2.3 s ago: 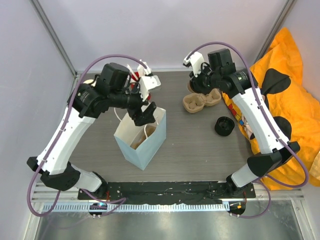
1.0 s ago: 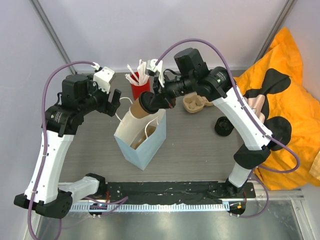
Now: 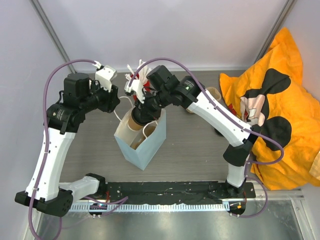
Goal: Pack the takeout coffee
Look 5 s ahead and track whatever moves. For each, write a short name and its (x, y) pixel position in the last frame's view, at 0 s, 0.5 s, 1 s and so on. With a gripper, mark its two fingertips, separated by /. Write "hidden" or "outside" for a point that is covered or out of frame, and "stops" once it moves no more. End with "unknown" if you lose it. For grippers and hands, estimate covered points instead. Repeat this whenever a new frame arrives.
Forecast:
brown coffee cup with black lid: (138, 119) (142, 121) (145, 122) (147, 123) (148, 124) stops
robot's left gripper: (112, 96)/(120, 100) (114, 97)/(119, 100) (113, 98)/(117, 100) (111, 100)/(114, 101) (109, 99)/(112, 100) stops
robot's right gripper: (141, 120)/(142, 119) (143, 121)/(144, 120) (147, 124)/(147, 123) (148, 124)/(148, 123) (149, 124)/(149, 123) (150, 125)/(150, 124) (150, 127)/(150, 126) stops

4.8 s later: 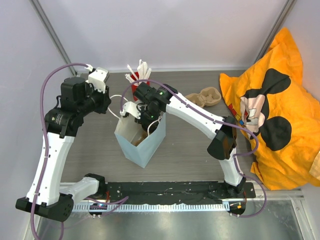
robot's left gripper: (107, 99)/(110, 100) (107, 99)/(110, 100) (104, 99)/(105, 100) stops

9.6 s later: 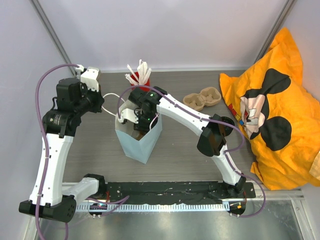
robot's left gripper: (102, 99)/(103, 99) (103, 99)/(103, 99) (102, 99)/(103, 99) (103, 99)/(103, 100) (103, 100)/(104, 100) (104, 100)/(104, 100) (104, 100)/(105, 100) (105, 100)/(106, 100) (107, 97)/(107, 98) (109, 93)/(110, 93) (104, 89)/(115, 93)
robot's right gripper: (151, 134)/(151, 128) (152, 136)/(151, 125) (152, 135)/(151, 122) (150, 131)/(149, 117) (148, 124)/(147, 108) (150, 118)/(150, 102) (161, 99)/(166, 83) (162, 100)/(167, 85) (167, 97)/(175, 83) (176, 92)/(186, 79) (169, 80)/(180, 71)

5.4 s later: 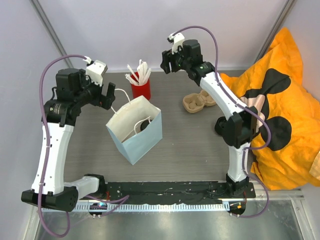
white wrapped straw: (146, 80) (146, 80) (146, 80) (146, 80) (146, 80) (146, 80) (146, 80) (144, 80) (145, 79) (148, 75) (156, 67)
robot's left gripper: (95, 88)/(114, 97) (78, 100)/(97, 112) (73, 100)/(93, 111) (73, 100)/(93, 110) (74, 99)/(94, 108) (75, 98)/(94, 108) (76, 98)/(95, 108) (76, 98)/(96, 107) (78, 98)/(97, 107) stops
robot's right gripper: (162, 66)/(171, 61) (158, 64)/(163, 62) (151, 68)/(155, 67) (144, 73)/(148, 72) (147, 78)/(149, 77) (146, 77)/(149, 76) (145, 75)/(148, 74) (146, 74)/(146, 74) (148, 72)/(148, 71) (149, 65)/(149, 64) (155, 53)/(156, 53)

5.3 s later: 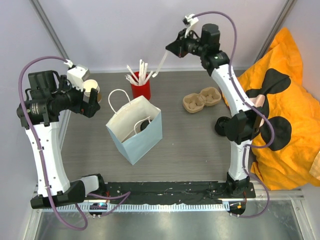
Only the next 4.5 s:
white wrapped straw: (161, 63) (168, 58) (154, 78) (142, 99) (132, 118) (126, 131) (125, 134) stops
robot's left gripper: (81, 97)/(100, 106) (80, 95)/(100, 105) (76, 94)/(96, 102) (71, 93)/(93, 100) (73, 97)/(94, 104) (74, 98)/(95, 105) (78, 96)/(98, 104) (93, 91)/(111, 101) (101, 88)/(117, 99) (107, 89)/(120, 98)
robot's right gripper: (166, 48)/(166, 47) (180, 37)/(180, 36) (165, 55)/(165, 54) (135, 85)/(135, 84) (119, 109)/(119, 108) (118, 122)/(118, 118) (113, 115)/(116, 98) (149, 70)/(160, 55) (159, 110)/(158, 93) (157, 120)/(153, 106)

